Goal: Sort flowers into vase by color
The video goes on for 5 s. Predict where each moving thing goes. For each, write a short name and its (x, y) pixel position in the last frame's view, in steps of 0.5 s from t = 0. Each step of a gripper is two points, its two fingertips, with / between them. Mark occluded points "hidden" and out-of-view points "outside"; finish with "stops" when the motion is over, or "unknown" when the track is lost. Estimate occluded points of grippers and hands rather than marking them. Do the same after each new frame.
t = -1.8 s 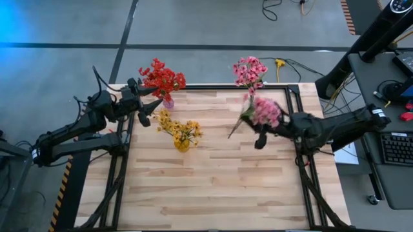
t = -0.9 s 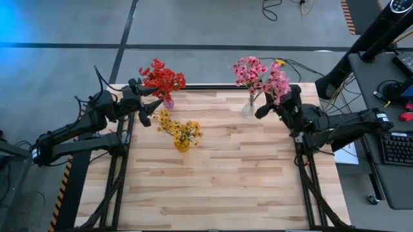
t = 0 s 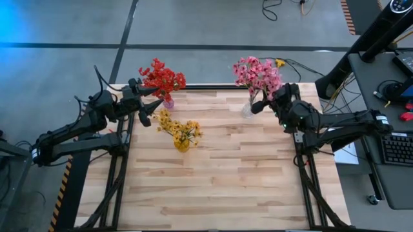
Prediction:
pink flower bunch: (268, 79) (268, 79) (267, 79) (266, 80) (265, 81) (264, 81) (263, 82) (262, 83) stops

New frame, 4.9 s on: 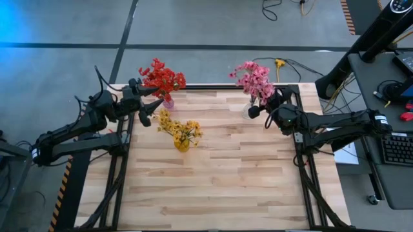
pink flower bunch: (260, 84) (259, 85) (259, 86) (258, 88) (257, 90) (257, 91) (257, 92) stops
robot's right gripper: (258, 88)/(258, 88) (258, 90)/(258, 90) (258, 91)/(258, 91) (258, 92)/(258, 92) (258, 94)/(258, 94) (258, 95)/(258, 95) (258, 96)/(258, 96) (257, 96)/(257, 96) (253, 99)/(259, 95) (252, 103)/(261, 97) (252, 103)/(261, 97)

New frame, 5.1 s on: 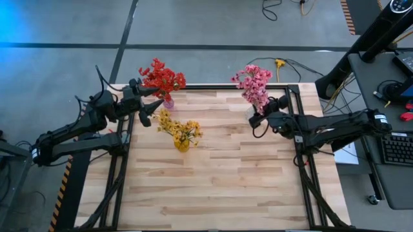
robot's left gripper: (160, 90)/(164, 100) (160, 90)/(164, 100) (161, 90)/(164, 100) (161, 90)/(164, 100) (161, 92)/(164, 102) (158, 107)/(158, 119) (150, 112)/(150, 124) (155, 124)/(154, 136) (155, 127)/(153, 139) (156, 140)/(152, 149) (159, 148)/(158, 149)
robot's right gripper: (252, 103)/(261, 97) (256, 107)/(265, 101) (258, 109)/(265, 102) (257, 107)/(264, 100) (262, 109)/(268, 102) (261, 122)/(264, 113) (266, 129)/(267, 118) (264, 135)/(265, 125) stops

